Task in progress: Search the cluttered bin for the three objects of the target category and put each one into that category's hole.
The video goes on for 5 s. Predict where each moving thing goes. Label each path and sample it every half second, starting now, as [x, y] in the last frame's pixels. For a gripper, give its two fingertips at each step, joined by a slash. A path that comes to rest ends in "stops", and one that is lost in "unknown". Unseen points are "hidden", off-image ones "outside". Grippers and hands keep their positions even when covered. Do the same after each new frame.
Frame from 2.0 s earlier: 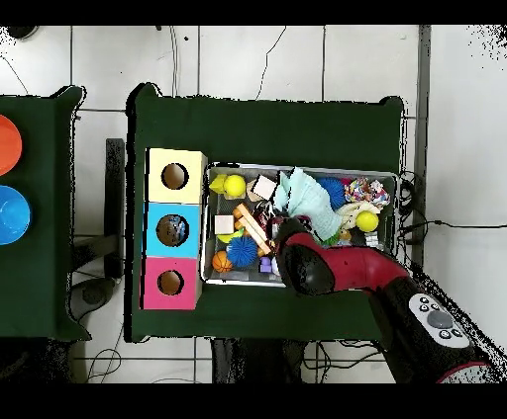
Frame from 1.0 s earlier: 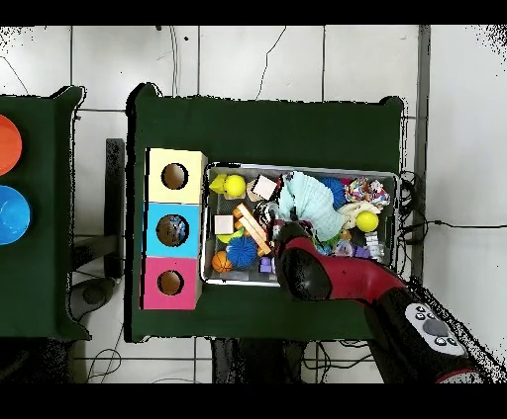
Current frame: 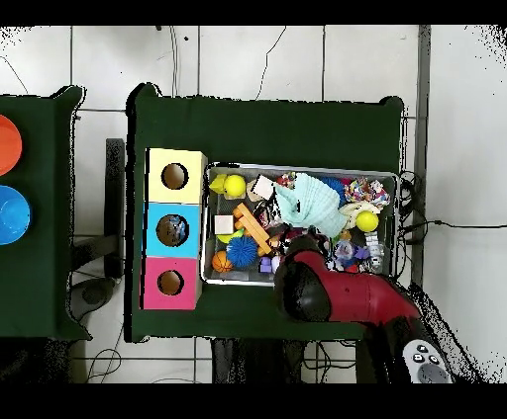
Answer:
gripper: [297, 226]/[314, 226] [319, 225]/[337, 226] [345, 218]/[360, 221] [342, 221]/[356, 225] [324, 214]/[339, 217] [319, 214]/[334, 216] [312, 221]/[327, 222] [303, 225]/[319, 224] [315, 226]/[331, 226] [335, 228]/[351, 228] [345, 221]/[362, 222]

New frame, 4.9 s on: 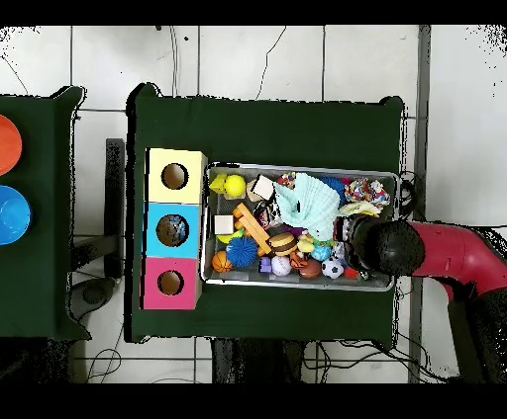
gripper: [344, 222]/[360, 223] [344, 219]/[360, 220] [335, 225]/[351, 225] [331, 231]/[346, 231] [325, 233]/[340, 232] [328, 234]/[342, 233] [348, 235]/[363, 235] [364, 244]/[380, 245] [347, 252]/[362, 252] [334, 239]/[350, 238] [337, 238]/[352, 237]

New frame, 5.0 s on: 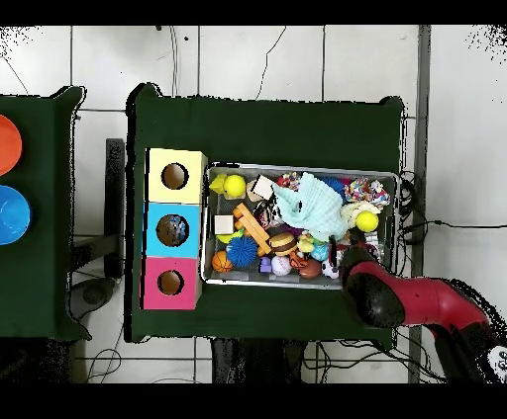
zebra-striped rolled sock: [343, 251] [343, 251] [343, 251] [343, 251] [344, 252] [345, 252] [347, 249] [349, 246] stops
gripper: [336, 236]/[352, 235] [337, 258]/[352, 258] [333, 261]/[348, 261] [325, 261]/[339, 261] [326, 259]/[340, 259] [327, 259]/[341, 259] [337, 258]/[351, 258] [344, 254]/[358, 255] [339, 251]/[352, 251] [343, 245]/[343, 245] [342, 248]/[342, 248]

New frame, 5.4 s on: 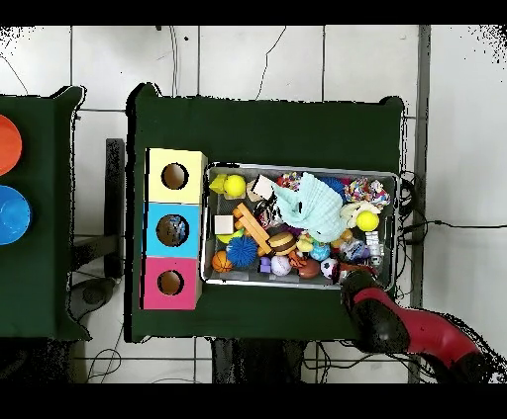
zebra-striped rolled sock: [354, 249] [356, 252] [354, 248] [329, 242] [299, 244] [276, 256] [262, 271] [251, 270] [236, 261] [221, 251] [216, 243]
gripper: [343, 254]/[343, 254] [347, 256]/[347, 256] [346, 251]/[346, 251] [318, 245]/[318, 245] [291, 247]/[291, 247] [271, 269]/[271, 269] [259, 283]/[259, 283] [250, 281]/[250, 281] [233, 269]/[233, 269] [218, 260]/[218, 260] [214, 251]/[214, 251]

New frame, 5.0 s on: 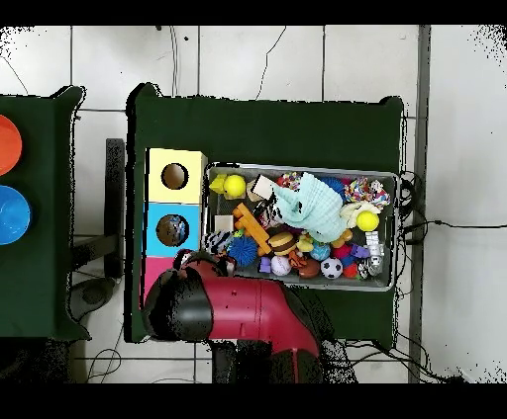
zebra-striped rolled sock: [216, 243] [208, 226] [196, 209] [193, 191] hidden hidden hidden hidden [186, 210] [196, 215] [200, 222]
gripper: [215, 252]/[215, 252] [206, 238]/[206, 238] [193, 218]/[193, 218] [190, 199]/[190, 199] [193, 192]/[193, 192] [207, 205]/[207, 205] [207, 207]/[207, 207] [187, 211]/[187, 211] [178, 216]/[178, 216] [190, 220]/[190, 220] [197, 228]/[197, 228]

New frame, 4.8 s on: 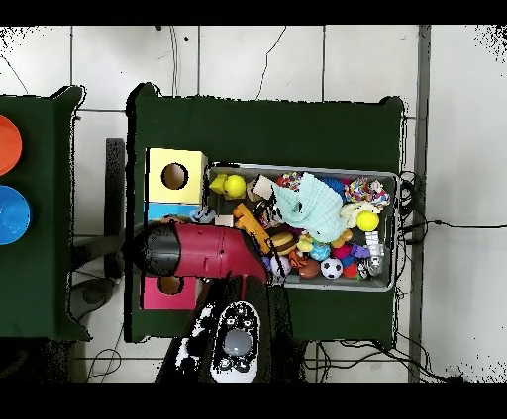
zebra-striped rolled sock: [201, 218] [198, 227] [194, 227] [186, 227] [179, 228] [174, 228] stops
gripper: [197, 226]/[197, 226] [195, 235]/[195, 235] [191, 236]/[191, 236] [182, 235]/[182, 235] [175, 236]/[175, 236] [169, 235]/[169, 235] [169, 234]/[169, 234] [171, 233]/[171, 233] [175, 229]/[175, 229] [172, 223]/[187, 227] [172, 223]/[187, 227]

